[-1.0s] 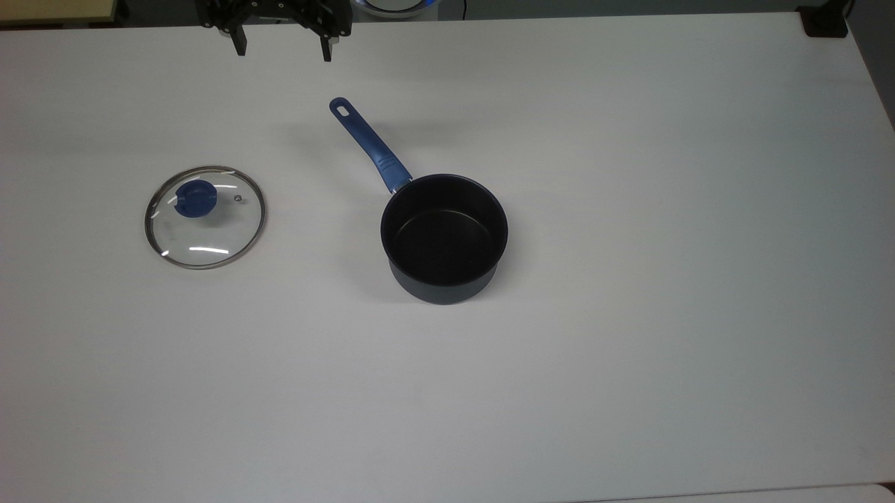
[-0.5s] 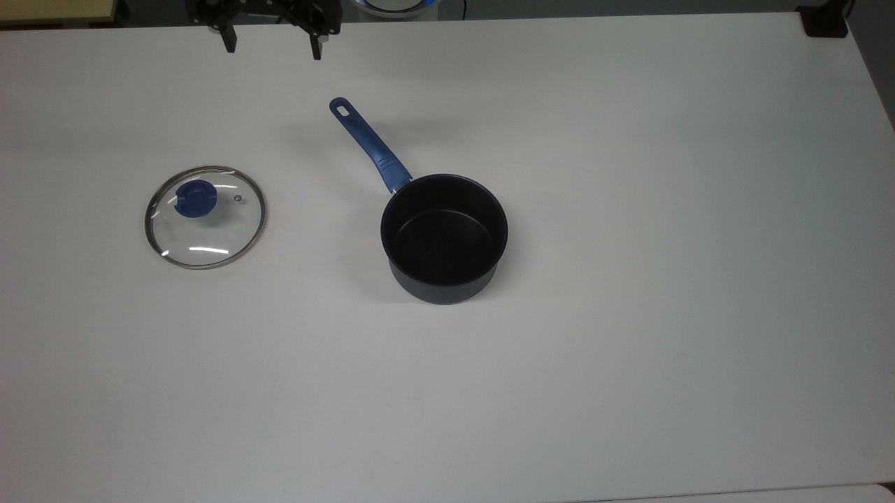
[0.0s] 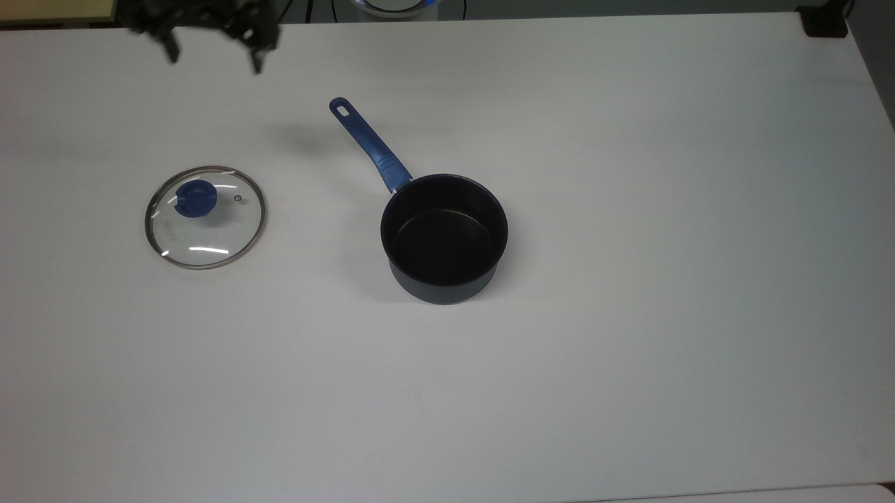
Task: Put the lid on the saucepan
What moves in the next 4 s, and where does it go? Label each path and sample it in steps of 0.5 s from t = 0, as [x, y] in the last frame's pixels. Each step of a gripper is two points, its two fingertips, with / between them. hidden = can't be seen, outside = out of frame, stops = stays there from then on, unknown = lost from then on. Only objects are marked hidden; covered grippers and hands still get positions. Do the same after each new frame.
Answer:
glass lid with blue knob: [204, 217] [204, 217] [204, 217] [204, 217] [203, 199] [282, 208] [421, 223] [444, 231] [446, 233]
gripper: [179, 57]/[255, 68] [127, 135]/[196, 146] [140, 175]/[206, 179] [171, 205]/[220, 205] [174, 189]/[215, 189] [244, 195]/[289, 195] [401, 210]/[443, 208] [422, 222]/[463, 220] [416, 223]/[473, 220]

